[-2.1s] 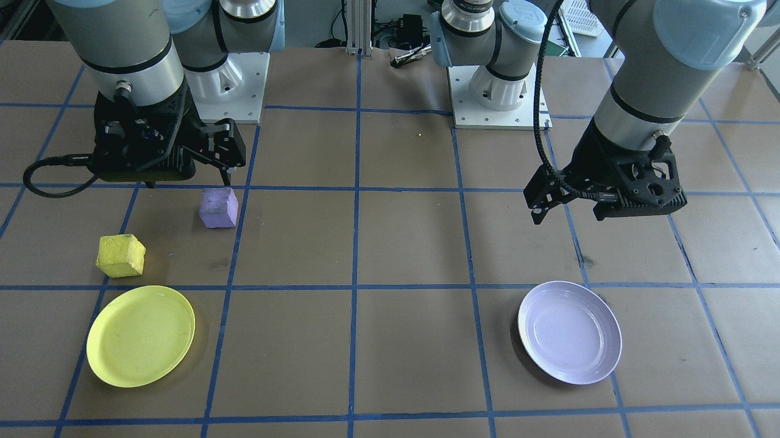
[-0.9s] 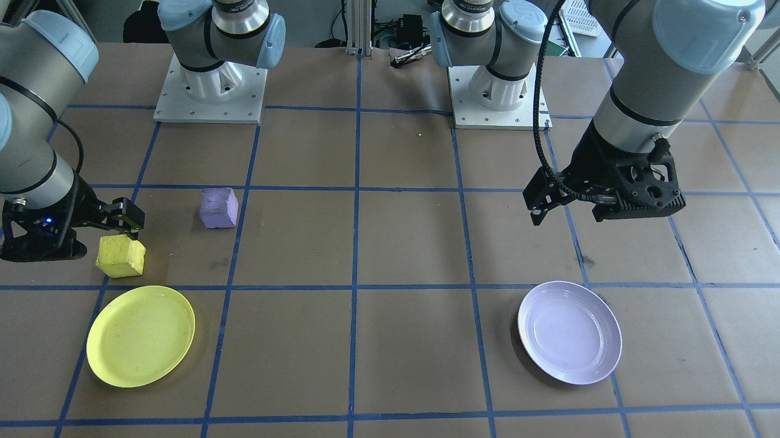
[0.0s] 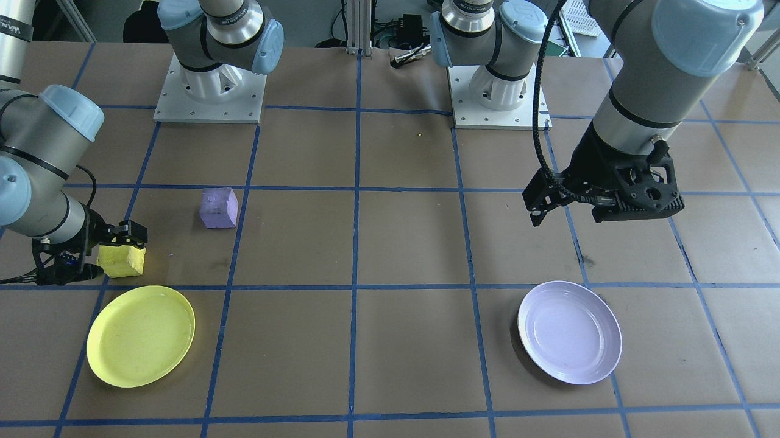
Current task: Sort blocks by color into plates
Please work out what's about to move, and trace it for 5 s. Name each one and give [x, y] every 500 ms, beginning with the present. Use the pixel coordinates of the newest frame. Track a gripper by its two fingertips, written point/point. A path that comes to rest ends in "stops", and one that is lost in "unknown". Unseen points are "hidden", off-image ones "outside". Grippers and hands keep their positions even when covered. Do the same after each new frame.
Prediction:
yellow block: [121, 255] [117, 255] [117, 273] [120, 304] [124, 336] stops
purple block: [218, 208] [218, 208] [218, 208] [218, 208] [218, 208] [218, 208] [218, 208] [218, 208] [246, 217] [276, 226] [305, 235]
robot's left gripper: [593, 217]/[536, 221] [593, 217]/[536, 221] [593, 218]/[536, 222] [593, 218]/[536, 222] [593, 218]/[536, 222] [602, 219]/[545, 224] stops
robot's right gripper: [137, 247]/[97, 251] [124, 255]/[120, 256] [93, 263]/[93, 263] [141, 325]/[87, 328] [145, 328]/[91, 331] [191, 259]/[139, 261] [226, 200]/[181, 201] [230, 192]/[197, 193] [218, 205]/[217, 205] [218, 210]/[216, 210] [304, 227]/[300, 227]

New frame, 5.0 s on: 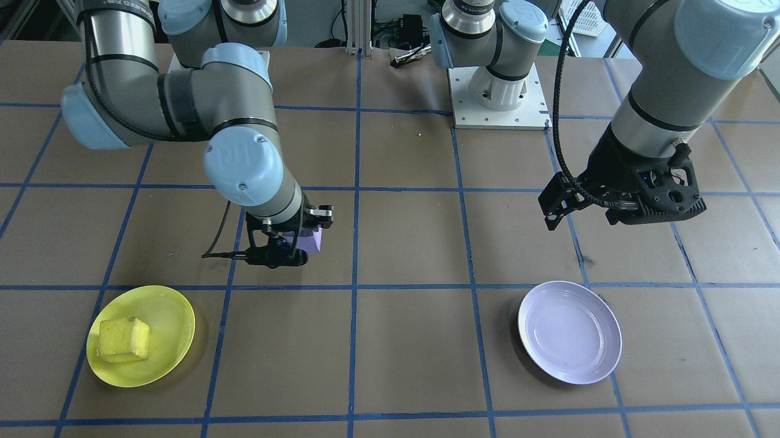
purple block: [305, 235] [350, 241] [383, 245] [383, 245] [383, 245] [383, 245] [383, 245] [383, 246] [384, 248] [392, 250] [443, 260]
robot's left gripper: [607, 219]/[551, 225] [607, 221]/[551, 227] [605, 222]/[550, 228] [598, 222]/[543, 228] [528, 215]/[474, 218] [456, 217]/[407, 216] [422, 231]/[377, 229] [409, 234]/[366, 231] [387, 237]/[386, 237] [390, 240]/[390, 240] [446, 250]/[446, 250]
robot's right gripper: [302, 226]/[298, 226] [382, 233]/[369, 233] [407, 238]/[363, 236] [398, 254]/[350, 251] [295, 251]/[236, 256] [234, 173]/[167, 180] [228, 155]/[158, 161] stops

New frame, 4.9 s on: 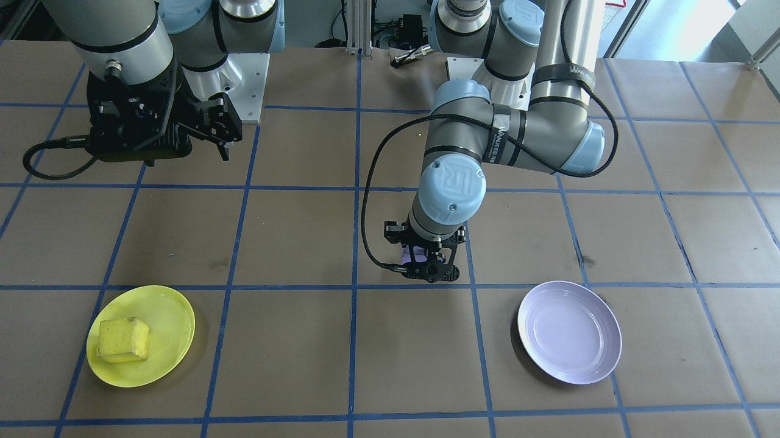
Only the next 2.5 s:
purple block: [417, 251] [518, 286] [588, 318] [585, 344] stops
robot's left gripper: [419, 244]/[419, 244] [540, 270]/[540, 270] [621, 312]/[573, 305] [622, 319]/[573, 312] [622, 272]/[570, 270] [581, 205]/[522, 207]

